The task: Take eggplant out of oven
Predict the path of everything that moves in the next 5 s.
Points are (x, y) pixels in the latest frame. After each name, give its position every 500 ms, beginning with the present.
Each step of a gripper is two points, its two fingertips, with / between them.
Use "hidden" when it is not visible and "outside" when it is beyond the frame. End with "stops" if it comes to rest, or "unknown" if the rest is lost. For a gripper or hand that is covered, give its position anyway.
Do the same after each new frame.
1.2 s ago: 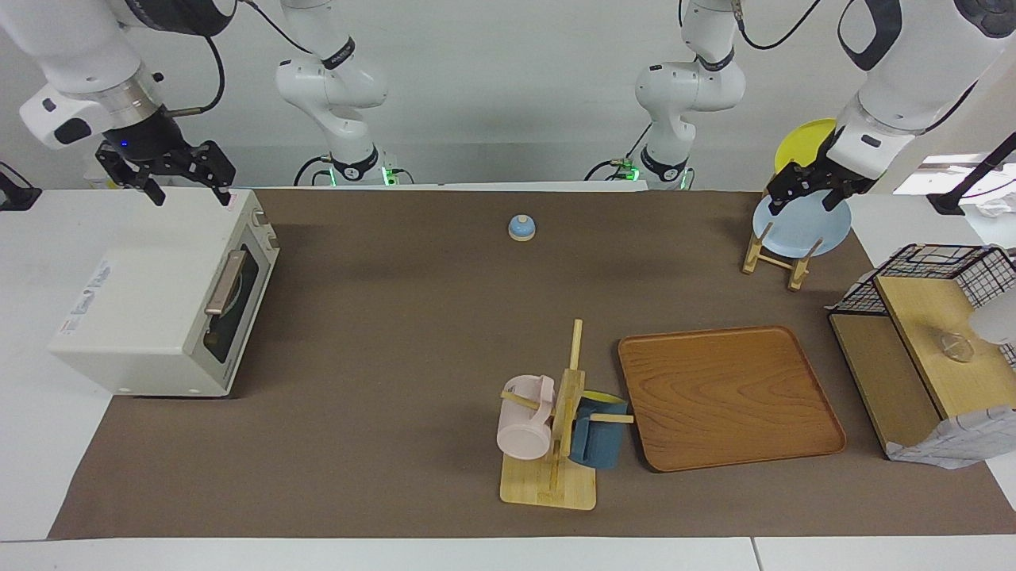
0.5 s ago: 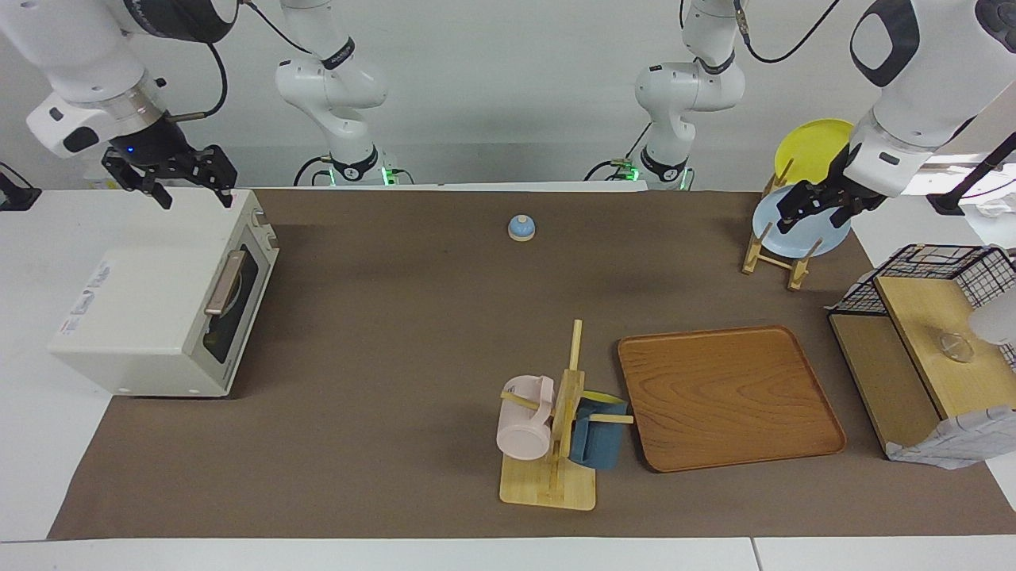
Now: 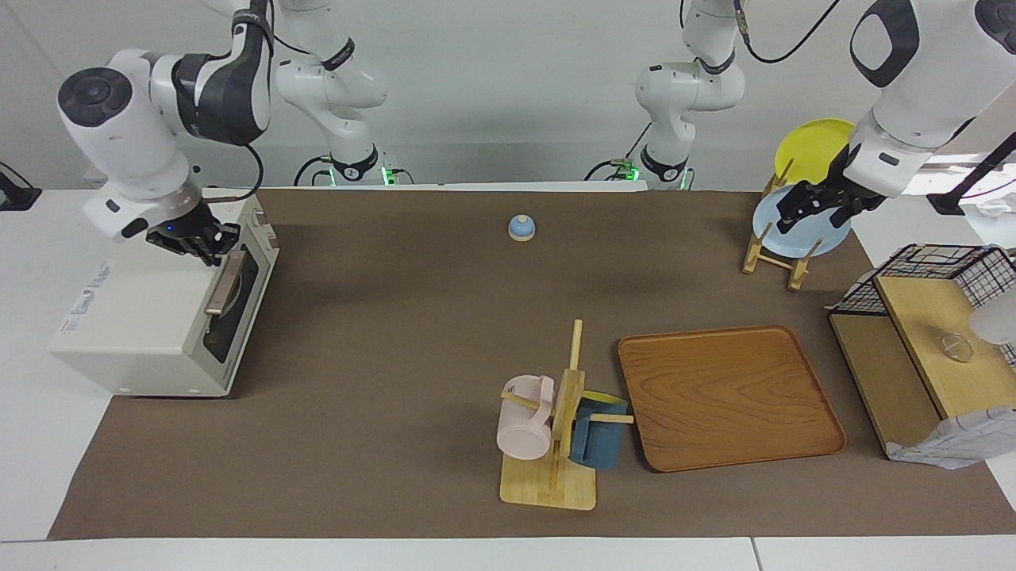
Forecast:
oven door: (235, 305) (235, 305) (255, 309) (277, 319) (287, 327) stops
green plate: hidden hidden (222, 298) (222, 298) (222, 298) (222, 298) (222, 298) (226, 298) (232, 299) (288, 297) (389, 293)
robot's right gripper: (208, 262)/(216, 262) (222, 275)/(223, 275) (256, 286)/(256, 286) (324, 337)/(325, 337) (320, 330)/(337, 330) (289, 302)/(307, 306) (282, 302)/(299, 305) (275, 300)/(295, 303) (279, 302)/(293, 304) (303, 299)/(305, 300) (435, 289)/(436, 290)

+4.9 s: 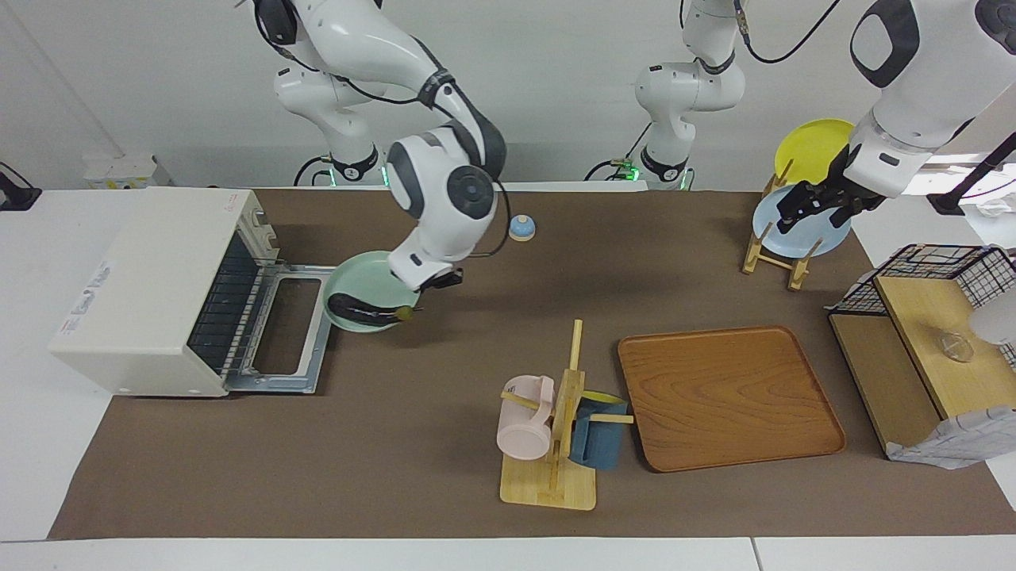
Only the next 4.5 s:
oven door: (287, 327) (287, 327) (287, 327) (287, 327) (287, 327) (287, 327) (287, 327) (286, 326) (273, 316) (235, 305)
green plate: (370, 292) (507, 303) (524, 313) stops
dark purple eggplant: (365, 311) (506, 316) (521, 323) (521, 325) (521, 325) (521, 325) (537, 327) (591, 339) (724, 390) (737, 403)
robot's left gripper: (785, 229)/(834, 222) (800, 228)/(847, 220) (790, 250)/(832, 238) (603, 305)/(634, 283) (506, 331)/(531, 304) (506, 344)/(524, 323) (509, 335)/(518, 324) (575, 342)/(588, 332) (703, 381)/(720, 378) (713, 378)/(745, 377)
robot's right gripper: (413, 290)/(414, 291) (551, 301)/(552, 302) (555, 311)/(574, 314) (395, 317)/(401, 318) (334, 325)/(335, 325) (327, 326)/(328, 326) (333, 329)/(334, 329) (331, 331)/(332, 332) (309, 309)/(309, 309) (229, 263)/(241, 263)

